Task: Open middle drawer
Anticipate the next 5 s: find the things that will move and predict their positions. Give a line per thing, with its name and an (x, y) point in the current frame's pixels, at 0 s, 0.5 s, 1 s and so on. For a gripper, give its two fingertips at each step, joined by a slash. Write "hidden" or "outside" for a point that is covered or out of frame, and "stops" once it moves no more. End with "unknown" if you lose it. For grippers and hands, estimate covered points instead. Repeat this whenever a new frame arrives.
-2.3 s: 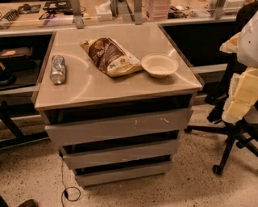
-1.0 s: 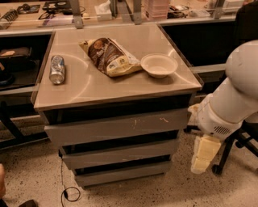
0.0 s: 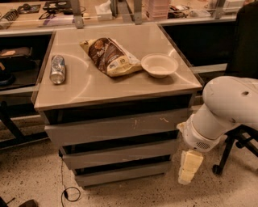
robot gripper with yellow fingers: (178, 127)/(183, 182) (173, 132)/(174, 182) (168, 137)/(164, 181) (166, 139)/(163, 182) (160, 143)/(156, 184) (158, 142)/(154, 181) (156, 140)/(152, 177) (154, 138)/(150, 174) (153, 138)/(149, 171) (152, 141)/(149, 168) (152, 146)/(149, 166)

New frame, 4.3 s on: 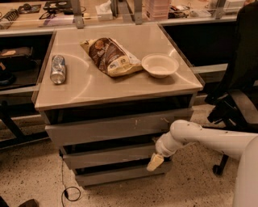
gray wooden drawer: (121, 148) (121, 151) (122, 154) (122, 155) (122, 156) (122, 156) (122, 156) (123, 157) (123, 158) (123, 159) (123, 161)
robot gripper with yellow fingers: (153, 139)/(149, 169) (152, 145)/(149, 167) (151, 150)/(150, 164) (150, 153)/(150, 161) (150, 154)/(150, 162) (150, 154)/(150, 163) (151, 155)/(150, 163) (151, 155)/(150, 164) (151, 156)/(151, 165) (152, 161)/(152, 170) (153, 163)/(152, 172)

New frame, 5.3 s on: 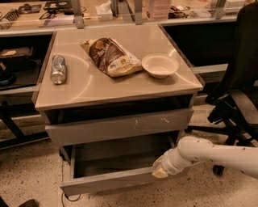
gray wooden drawer: (123, 162) (123, 163) (123, 164) (123, 165) (124, 166) (124, 167) (124, 168) (124, 170) (124, 171) (125, 172) (125, 173)
robot gripper with yellow fingers: (153, 165)/(153, 174) (154, 168)/(154, 177) (155, 171)/(154, 180) (155, 171)/(155, 181) (156, 173)/(155, 183) (157, 176)/(156, 186) (158, 178)/(156, 188) (158, 181)/(157, 191) (159, 184)/(158, 194) (160, 187)/(159, 197) (160, 189)/(159, 200)

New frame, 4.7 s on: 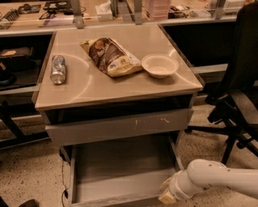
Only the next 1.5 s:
robot gripper with yellow fingers: (160, 188)/(159, 199) (161, 190)/(160, 200) (162, 192)/(160, 203) (163, 195)/(162, 205)

